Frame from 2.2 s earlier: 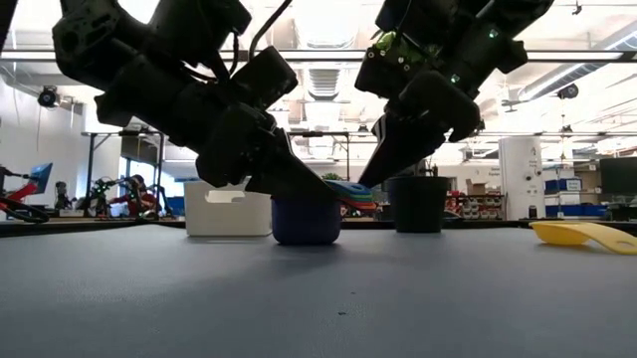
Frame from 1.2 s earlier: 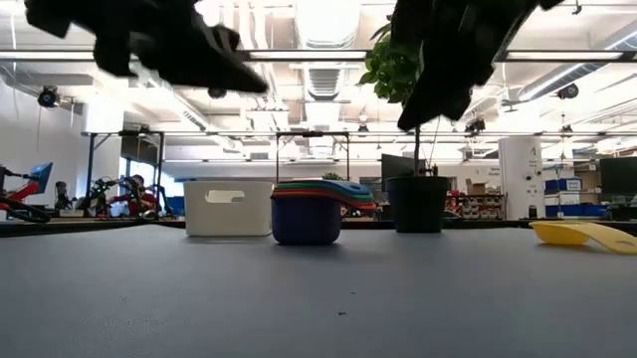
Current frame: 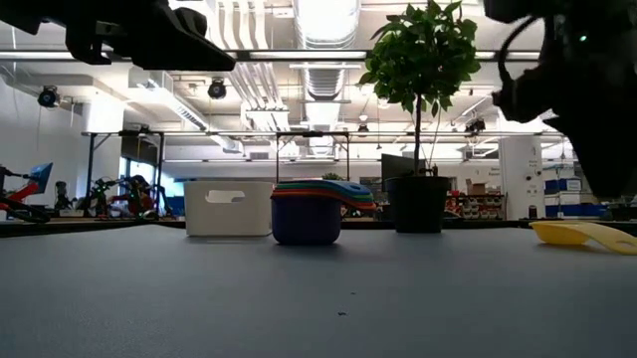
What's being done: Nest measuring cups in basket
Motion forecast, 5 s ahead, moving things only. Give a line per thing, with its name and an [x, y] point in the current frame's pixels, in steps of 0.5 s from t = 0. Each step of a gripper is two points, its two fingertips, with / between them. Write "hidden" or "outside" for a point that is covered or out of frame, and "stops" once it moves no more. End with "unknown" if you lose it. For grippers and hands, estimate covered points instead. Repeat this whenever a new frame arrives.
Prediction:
yellow measuring cup: [583, 235] [583, 235] [568, 233] [551, 228] [497, 194] [400, 153] [334, 150] [324, 163] [325, 170] [326, 178] [327, 185]
robot's left gripper: [233, 65]/[233, 65] [234, 66]/[234, 66] [235, 66]/[235, 66] [235, 66]/[235, 66] [235, 67]/[235, 67] [237, 60]/[237, 60] [237, 60]/[237, 60] [237, 60]/[237, 60] [237, 60]/[237, 60] [234, 73]/[234, 73] [233, 100]/[233, 100]
robot's right gripper: [605, 197]/[615, 198] [576, 225]/[616, 221] [560, 237]/[593, 236] [565, 237]/[585, 235] [507, 192]/[524, 194] [404, 142]/[419, 148] [336, 149]/[352, 153] [332, 163]/[349, 166] [330, 162]/[348, 165] [366, 145]/[372, 146] [378, 186]/[378, 186]

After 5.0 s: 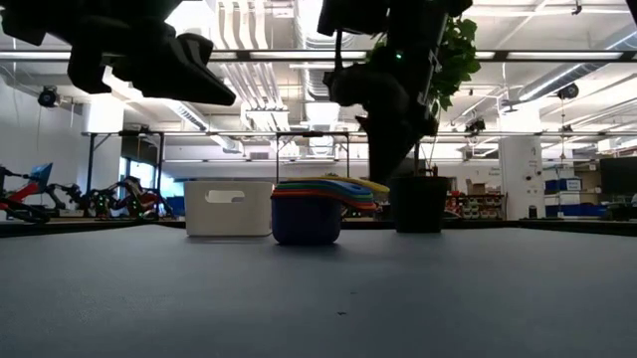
robot's left gripper: [233, 100]/[233, 100] [233, 100]/[233, 100] [217, 91]/[217, 91] [189, 78]/[189, 78] [205, 56]/[205, 56] [243, 59]/[239, 57] [278, 111]/[272, 118] [296, 161]/[289, 178] [303, 177]/[289, 200] [305, 198]/[297, 215] [305, 179]/[299, 193]
robot's right gripper: [378, 186]/[378, 186] [363, 177]/[364, 177] [373, 180]/[373, 180] [360, 157]/[360, 157] [333, 114]/[334, 116] [329, 99]/[333, 101] [349, 48]/[351, 53] [361, 24]/[362, 30] [366, 21]/[368, 25] [366, 23]/[368, 26] [367, 33]/[369, 37]

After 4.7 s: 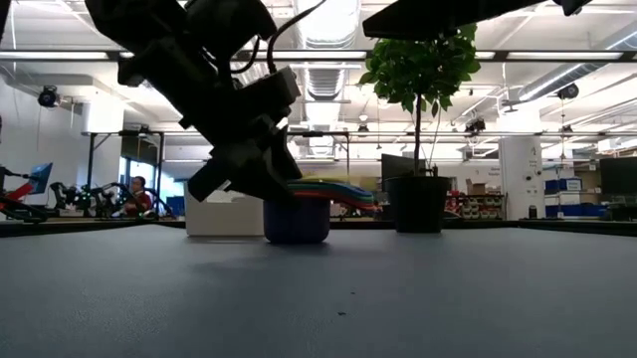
yellow measuring cup: [318, 184] [316, 186] [312, 186] [309, 184] [311, 180] [305, 188] [305, 188] [307, 177] [269, 132] [248, 133] [242, 149]
stack of colourful measuring cups: [306, 210] [305, 210] [301, 210] [297, 209] [296, 208] [293, 210] [293, 210] [295, 200] [260, 149] [241, 147] [234, 162]
robot's left gripper: [302, 190]/[296, 205] [300, 183]/[293, 198] [290, 184]/[282, 199] [289, 196]/[283, 207] [293, 185]/[287, 196] [286, 202]/[281, 213] [286, 203]/[282, 212] [289, 188]/[285, 195] [266, 114]/[263, 119] [241, 136]/[246, 139] [239, 152]/[235, 158]
robot's right gripper: [366, 23]/[368, 27] [367, 35]/[369, 39] [367, 35]/[369, 39] [367, 35]/[369, 39] [367, 37]/[369, 40] stops

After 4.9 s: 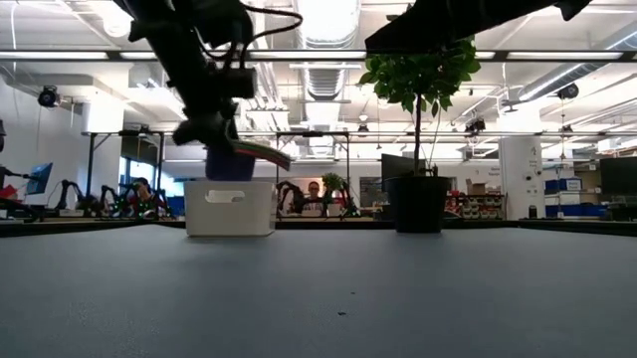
yellow measuring cup: [244, 150] [236, 145] [235, 160] [235, 173] [233, 186] [232, 193] stops
stack of colourful measuring cups: [236, 164] [229, 156] [228, 172] [227, 186] [227, 199] [227, 207] stops
robot's left gripper: [235, 152]/[233, 159] [223, 147]/[215, 152] [221, 152]/[213, 156] [222, 176]/[214, 180] [226, 185]/[215, 190] [225, 200]/[215, 204] [224, 200]/[210, 206] [231, 165]/[217, 172] [227, 25]/[227, 25] [186, 21]/[186, 21] [154, 41]/[154, 41]
robot's right gripper: [369, 41]/[370, 44] [369, 41]/[370, 44] [369, 41]/[370, 45] [370, 44]/[371, 47] [370, 44]/[371, 47] [370, 44]/[371, 47] [370, 44]/[371, 47] [370, 44]/[371, 46] [391, 23]/[390, 26] [419, 51]/[419, 54] [456, 35]/[455, 40]

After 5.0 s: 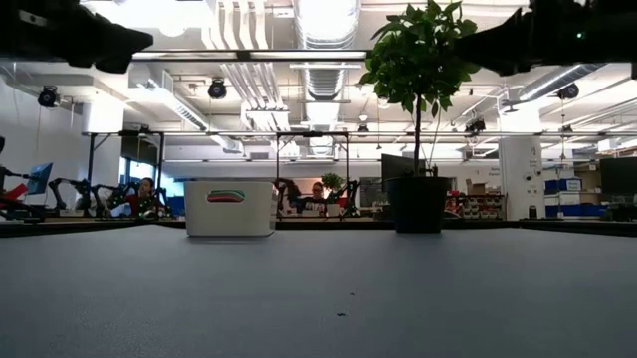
robot's left gripper: [154, 41]/[154, 41] [142, 51]/[142, 51] [153, 87]/[153, 87] stops
robot's right gripper: [456, 35]/[455, 40] [485, 33]/[482, 41] [498, 45]/[497, 49] [511, 26]/[508, 28] outside [511, 16]/[509, 18] stops

